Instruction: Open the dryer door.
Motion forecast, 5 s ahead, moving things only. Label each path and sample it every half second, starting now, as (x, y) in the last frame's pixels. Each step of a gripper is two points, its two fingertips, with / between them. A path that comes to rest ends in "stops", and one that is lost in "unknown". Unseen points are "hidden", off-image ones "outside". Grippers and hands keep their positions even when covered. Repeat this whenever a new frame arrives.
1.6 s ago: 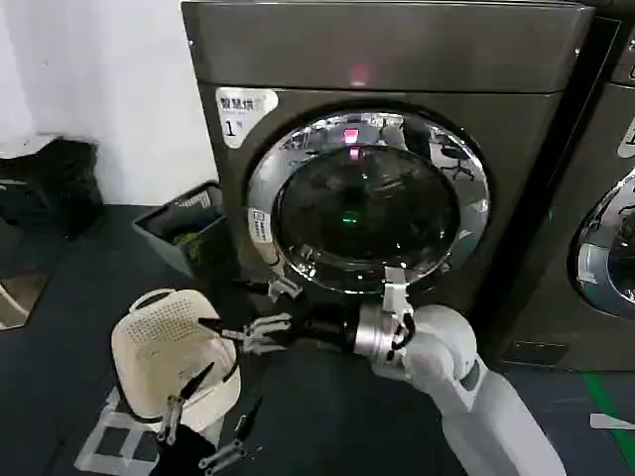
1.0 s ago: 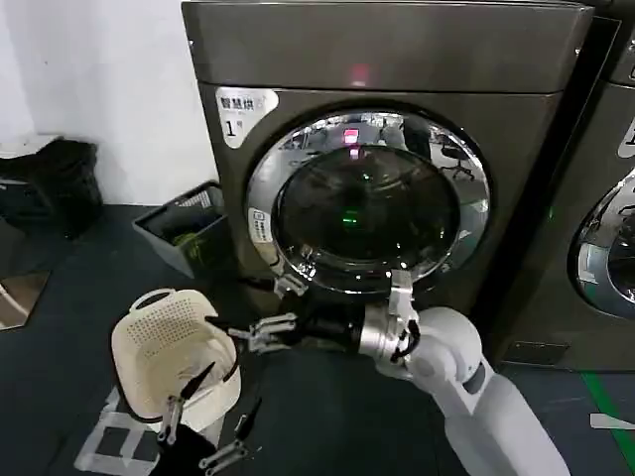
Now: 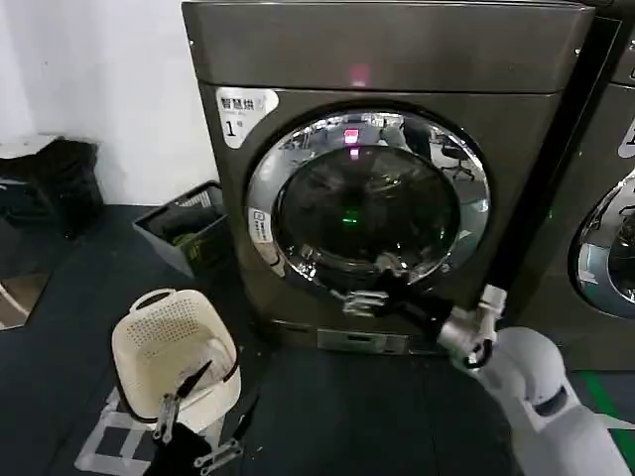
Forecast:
robot's right gripper: (337, 271)/(365, 244) (371, 245)/(402, 224) (362, 242)/(390, 223) (343, 242)/(370, 222) (330, 240)/(356, 221) (316, 240)/(342, 220) (304, 237)/(330, 217) (288, 240)/(314, 220) (276, 238)/(302, 217) (262, 239)/(288, 219) (254, 239)/(280, 219)

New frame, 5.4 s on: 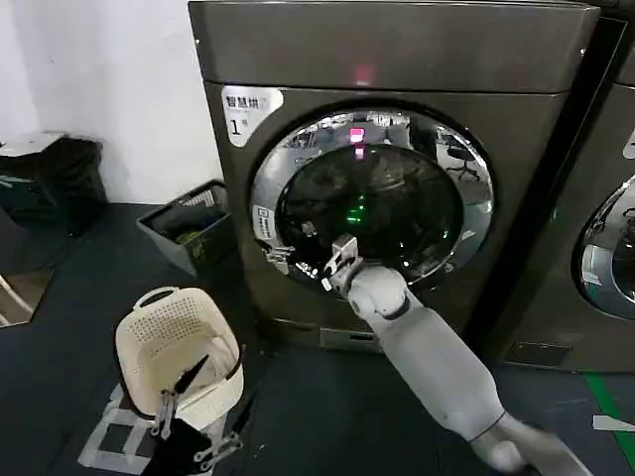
round chrome-rimmed dryer door: (368, 204) (368, 204) (368, 206) (367, 208) (366, 211) (365, 218) (366, 229) (370, 243) (379, 258) (381, 266) (385, 271)
robot's left gripper: (208, 368)/(254, 398) (208, 368)/(253, 397) (207, 367)/(253, 396) (206, 366)/(251, 395) (199, 361)/(244, 390) (184, 349)/(227, 376) (158, 301)/(199, 323) (147, 254)/(187, 273) (164, 232)/(201, 254) (221, 232)/(252, 257) (281, 234)/(309, 265)
robot's right gripper: (252, 238)/(279, 218) (247, 237)/(274, 218) (240, 236)/(267, 216) (238, 242)/(261, 220) (237, 273)/(253, 245) (238, 288)/(249, 257) (253, 317)/(255, 278) (282, 357)/(273, 314) (318, 386)/(300, 339) (361, 400)/(341, 347) (428, 385)/(413, 333)

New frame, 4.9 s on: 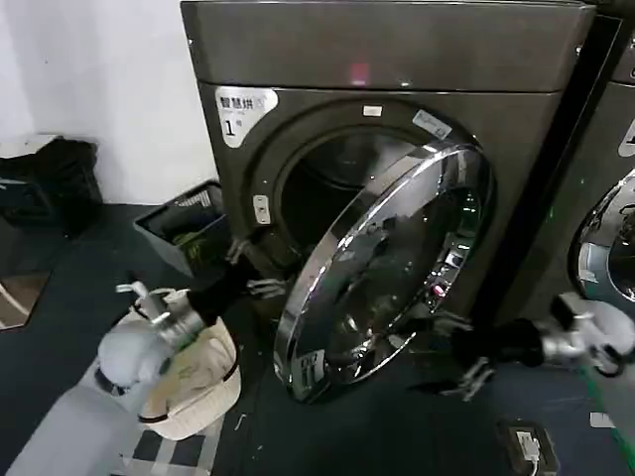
round chrome-rimmed dryer door: (383, 270) (391, 277) (404, 290) (421, 301) (479, 323) (575, 321) (595, 295) (600, 284) stops
robot's left gripper: (272, 232)/(300, 262) (301, 241)/(329, 275) (334, 246)/(362, 281) (370, 249)/(400, 285) (409, 255)/(442, 291) (478, 265)/(518, 303) (521, 263)/(565, 300) (519, 265)/(559, 300) (529, 281)/(572, 324) (393, 288)/(426, 327) (280, 292)/(311, 319)
robot's right gripper: (413, 387)/(398, 335) (496, 396)/(489, 338) outside outside outside stops

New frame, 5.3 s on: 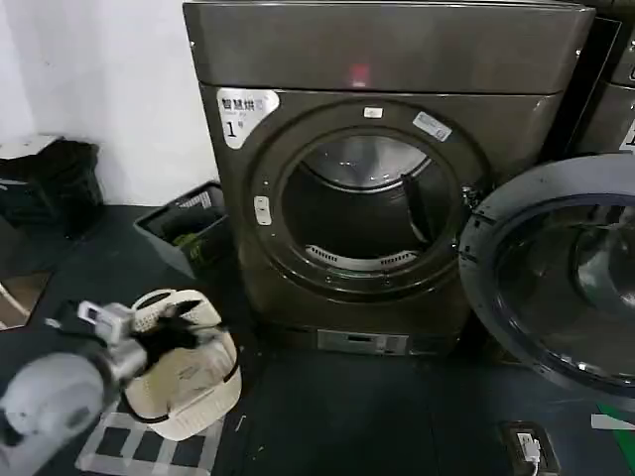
robot's left gripper: (214, 305)/(247, 322) (118, 302)/(154, 303) (81, 319)/(119, 313) (82, 358)/(122, 349) (72, 344)/(113, 339) (84, 339)/(121, 338) (83, 281)/(118, 290) (131, 287)/(162, 287) (134, 266)/(166, 266) (128, 280)/(159, 289) (126, 284)/(152, 301)

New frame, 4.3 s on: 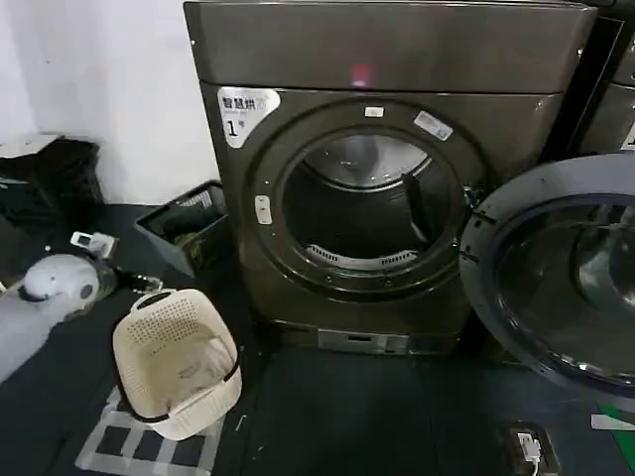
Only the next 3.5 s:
robot's left gripper: (127, 279)/(159, 285) (126, 281)/(154, 295) (130, 285)/(151, 305) (137, 303)/(151, 326) (142, 309)/(153, 330) (136, 306)/(148, 327) stops

